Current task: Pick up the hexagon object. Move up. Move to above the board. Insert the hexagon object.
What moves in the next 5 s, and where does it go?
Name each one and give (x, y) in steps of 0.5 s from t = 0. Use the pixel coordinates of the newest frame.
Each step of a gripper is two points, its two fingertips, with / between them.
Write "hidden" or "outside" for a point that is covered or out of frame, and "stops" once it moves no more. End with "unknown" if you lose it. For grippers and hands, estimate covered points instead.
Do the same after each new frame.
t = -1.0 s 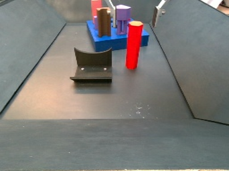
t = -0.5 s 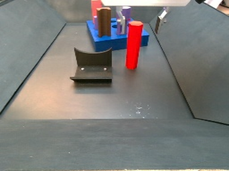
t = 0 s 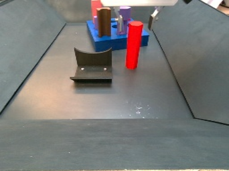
red hexagonal peg: (134, 45) (134, 45) (135, 45) (135, 43) (135, 41) (137, 29) (140, 19) (142, 13) hidden hidden hidden
gripper: (122, 30)/(148, 29) (122, 36)/(147, 34) (130, 35)/(141, 34) (129, 35)/(141, 34) (129, 31)/(140, 30) (131, 17)/(143, 17) (135, 1)/(148, 2) outside outside outside outside

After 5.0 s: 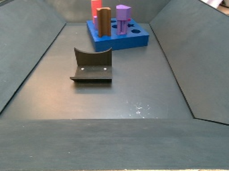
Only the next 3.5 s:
red hexagonal peg: hidden hidden (139, 9) (139, 11) (140, 13) (139, 14) (137, 15) (136, 16)
gripper: outside outside outside outside (137, 1)/outside (135, 1)/outside (133, 2)/(141, 1) (130, 10)/(139, 9)

